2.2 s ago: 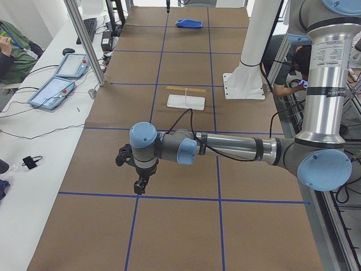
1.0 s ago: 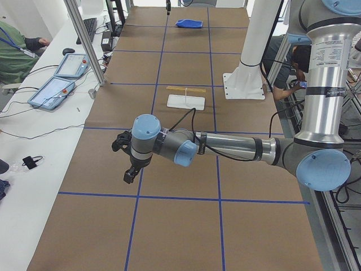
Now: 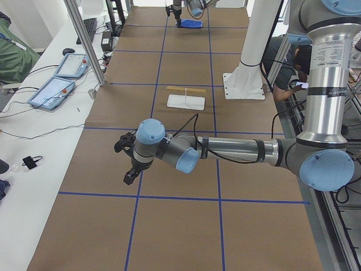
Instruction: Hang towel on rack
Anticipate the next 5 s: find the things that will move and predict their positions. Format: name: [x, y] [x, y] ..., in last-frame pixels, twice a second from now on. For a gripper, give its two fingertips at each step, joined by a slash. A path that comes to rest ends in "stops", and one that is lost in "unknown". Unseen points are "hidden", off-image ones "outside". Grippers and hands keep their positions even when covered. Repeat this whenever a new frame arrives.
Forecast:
blue towel: [189, 24] [189, 24] [189, 24] [186, 24] [182, 26] [176, 32] [169, 39] [166, 46] [171, 56] [175, 63] [179, 70]
robot's left gripper: [130, 181]/[144, 166] [132, 181]/[145, 167] [132, 182]/[146, 167] [132, 182]/[146, 167] [131, 179]/[145, 165] [128, 162]/[139, 146] [127, 128]/[133, 112] [140, 96]/[140, 81] [154, 84]/[151, 70] [163, 73]/[156, 61] [167, 67]/[159, 56]
robot's right gripper: [179, 26]/[176, 19] [179, 27]/[177, 21] [178, 25]/[178, 24] [176, 22]/[176, 22] [172, 19]/[172, 18] [165, 18]/[165, 17] [160, 23]/[160, 23] [161, 32]/[160, 32] [165, 43]/[165, 43] [171, 51]/[170, 51] [175, 56]/[175, 56]

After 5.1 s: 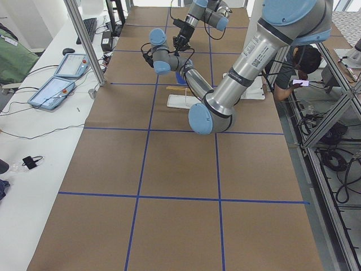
blue towel: [180, 71] [180, 71] [180, 71] [180, 71] [180, 71] [180, 71] [180, 71] [180, 73] [179, 74] [178, 76] [180, 80]
robot's left gripper: [168, 67]/[161, 56] [173, 66]/[167, 58] [173, 66]/[169, 59] [173, 67]/[167, 58] [173, 66]/[167, 57] [172, 64]/[169, 60] [171, 62]/[170, 62] [170, 62]/[170, 62] [169, 62]/[169, 62] [170, 62]/[170, 62] [175, 61]/[175, 61]
robot's right gripper: [176, 57]/[175, 56] [176, 56]/[175, 56] [175, 56]/[175, 56] [176, 56]/[175, 56] [175, 56]/[175, 56] [175, 56]/[175, 56] [175, 56]/[175, 56] [176, 55]/[175, 55] [179, 54]/[174, 51] [176, 53]/[170, 45] [164, 45]/[161, 38]

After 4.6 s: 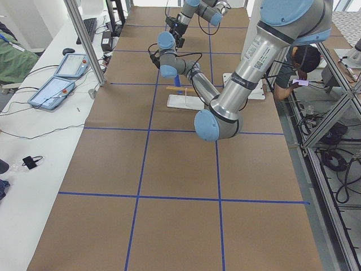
blue towel: [178, 76] [181, 80] hidden hidden hidden hidden hidden [174, 92] stops
robot's left gripper: [171, 62]/[171, 62] [175, 62]/[175, 62] [176, 74]/[176, 74] [169, 84]/[169, 84] [167, 92]/[166, 91] [164, 102]/[156, 93] [151, 116]/[145, 103] [138, 141]/[140, 126] [139, 173]/[145, 157] [150, 197]/[153, 178] [154, 195]/[156, 174]
robot's right gripper: [175, 52]/[169, 45] [163, 45]/[159, 37] [155, 35]/[153, 29] [153, 29]/[151, 23] [154, 18]/[152, 12] [159, 11]/[157, 5] [166, 8]/[164, 2] [172, 7]/[170, 2] stops

